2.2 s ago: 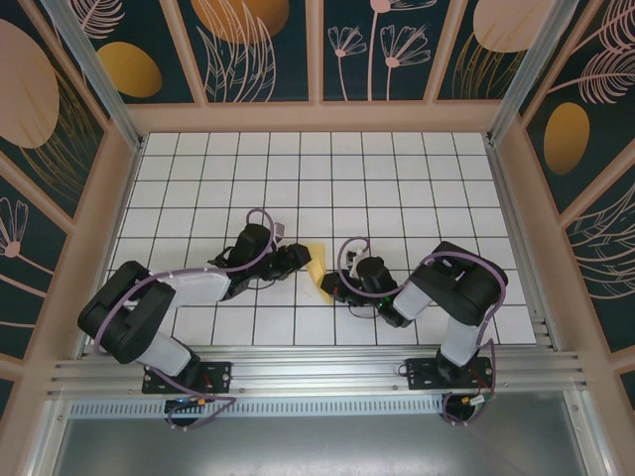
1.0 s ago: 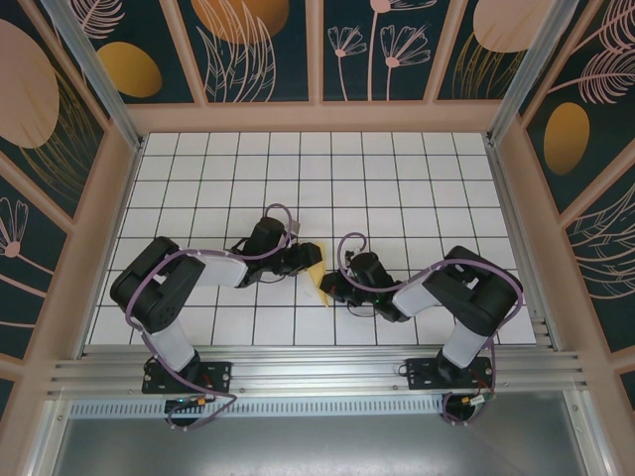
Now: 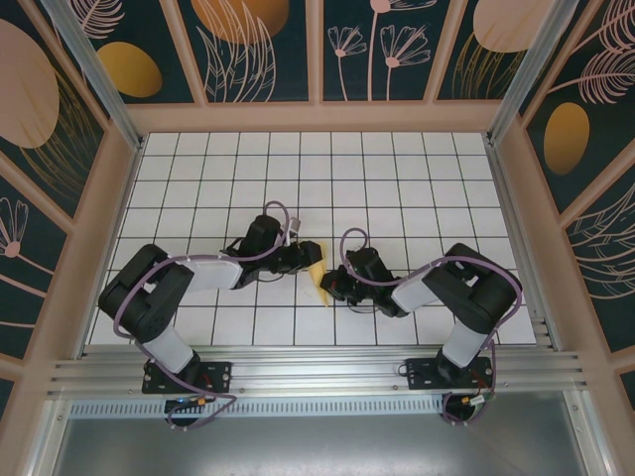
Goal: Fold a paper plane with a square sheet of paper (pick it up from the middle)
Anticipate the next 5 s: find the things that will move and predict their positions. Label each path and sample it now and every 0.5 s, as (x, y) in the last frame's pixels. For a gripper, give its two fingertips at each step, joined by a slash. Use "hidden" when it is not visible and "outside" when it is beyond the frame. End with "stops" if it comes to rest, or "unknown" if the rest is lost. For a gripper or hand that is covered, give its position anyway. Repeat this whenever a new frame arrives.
robot's right gripper: (320, 285)/(320, 285) (320, 285)/(320, 285) (319, 288)/(321, 290) (321, 294)/(324, 296) (322, 298)/(323, 298) (323, 298)/(325, 300) (324, 303)/(324, 303) (323, 304)/(325, 305) (324, 308)/(325, 308) (324, 301)/(329, 304) (317, 291)/(318, 292)

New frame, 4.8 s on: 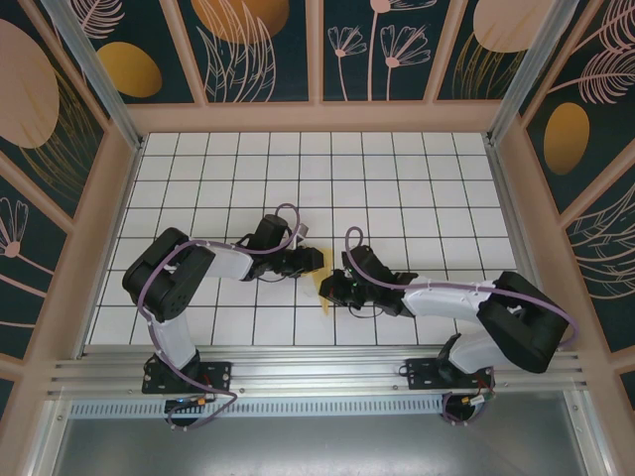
robot's right gripper: (321, 291)/(321, 292) (321, 296)/(321, 297) (322, 299)/(323, 300) (321, 305)/(321, 306) (321, 309)/(323, 310) (321, 312)/(323, 313) (321, 315)/(322, 315) (319, 295)/(319, 295) (319, 298)/(320, 299) (321, 308)/(322, 308) (320, 315)/(321, 315)

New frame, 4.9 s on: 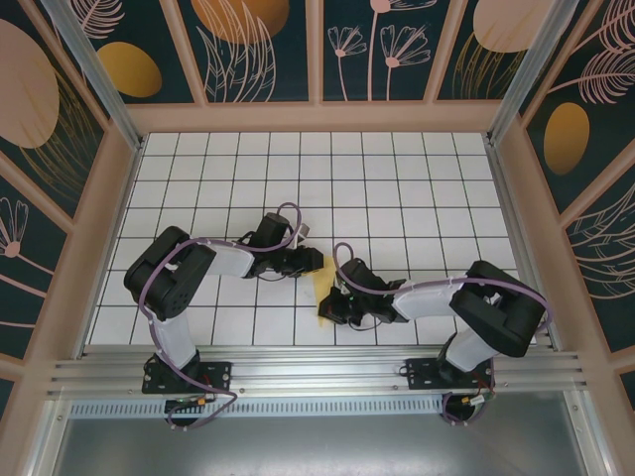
robot's left gripper: (318, 270)/(326, 266) (318, 270)/(326, 267) (318, 270)/(326, 266) (318, 267)/(328, 263) (315, 272)/(320, 270) (321, 284)/(325, 282) (320, 289)/(325, 288) (319, 288)/(324, 287) (312, 266)/(317, 265) (312, 266)/(317, 265) (307, 258)/(312, 256)
robot's right gripper: (320, 314)/(320, 315) (320, 313)/(321, 314) (314, 302)/(315, 303) (323, 308)/(323, 308) stops

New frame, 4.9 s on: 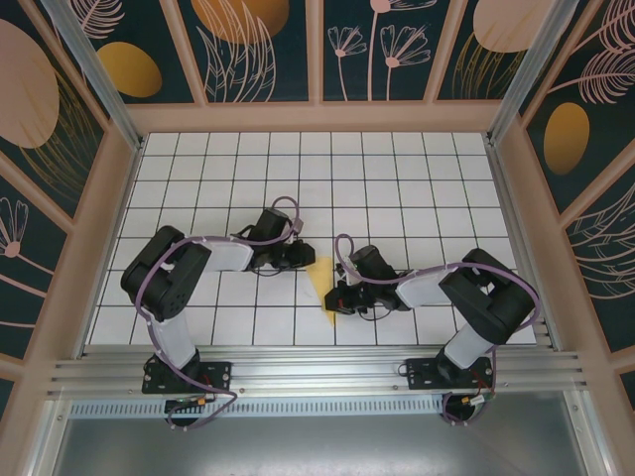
robot's left gripper: (309, 261)/(314, 259) (301, 249)/(307, 247) (307, 242)/(314, 240) (318, 273)/(325, 271) (309, 257)/(316, 255) (303, 242)/(312, 240) (313, 260)/(318, 259) (315, 275)/(320, 274) (315, 275)/(320, 273) (315, 275)/(318, 274) (309, 270)/(316, 268)
robot's right gripper: (325, 308)/(326, 308) (326, 307)/(326, 307) (325, 306)/(325, 306) (322, 305)/(323, 305) (322, 305)/(323, 305) (321, 304)/(322, 304) (320, 303)/(320, 303) (321, 300)/(321, 300) (315, 291)/(315, 291) (321, 298)/(321, 299) (317, 297)/(317, 297)

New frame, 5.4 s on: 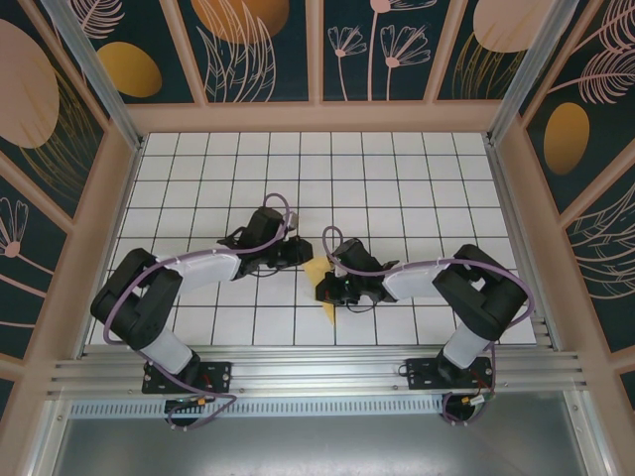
robot's left gripper: (309, 255)/(313, 254) (318, 270)/(318, 270) (319, 270)/(319, 269) (319, 269)/(320, 269) (319, 269)/(320, 269) (318, 269)/(320, 268) (298, 253)/(312, 250) (290, 264)/(308, 262) (292, 265)/(313, 263) (298, 268)/(320, 267) (299, 270)/(310, 269)
robot's right gripper: (317, 297)/(317, 297) (317, 296)/(317, 296) (320, 299)/(322, 300) (324, 310)/(326, 310) (326, 318)/(326, 319) (329, 317)/(331, 318) (347, 282)/(355, 285) (352, 273)/(365, 278) (358, 272)/(371, 278) (358, 272)/(371, 279) (344, 279)/(356, 284)

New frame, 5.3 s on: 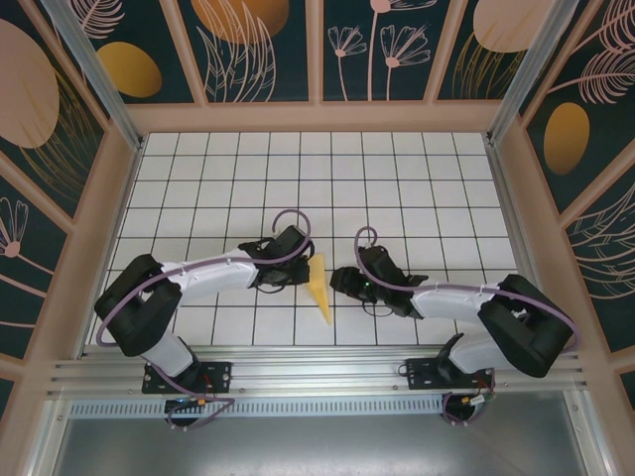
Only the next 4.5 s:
yellow folded paper: (316, 283) (311, 288) (309, 289) (309, 289) (309, 289) (312, 274) (319, 251) (323, 249) stops
robot's left gripper: (299, 274)/(303, 273) (293, 280)/(294, 280) (292, 279)/(294, 279) (291, 280)/(293, 280) (292, 280)/(294, 280) (289, 274)/(299, 273) (266, 254)/(283, 250) (261, 259)/(278, 255) stops
robot's right gripper: (333, 280)/(345, 284) (314, 286)/(326, 288) (305, 290)/(319, 292) (307, 296)/(318, 297) (307, 297)/(315, 298) (309, 288)/(310, 288) (330, 249)/(332, 250) stops

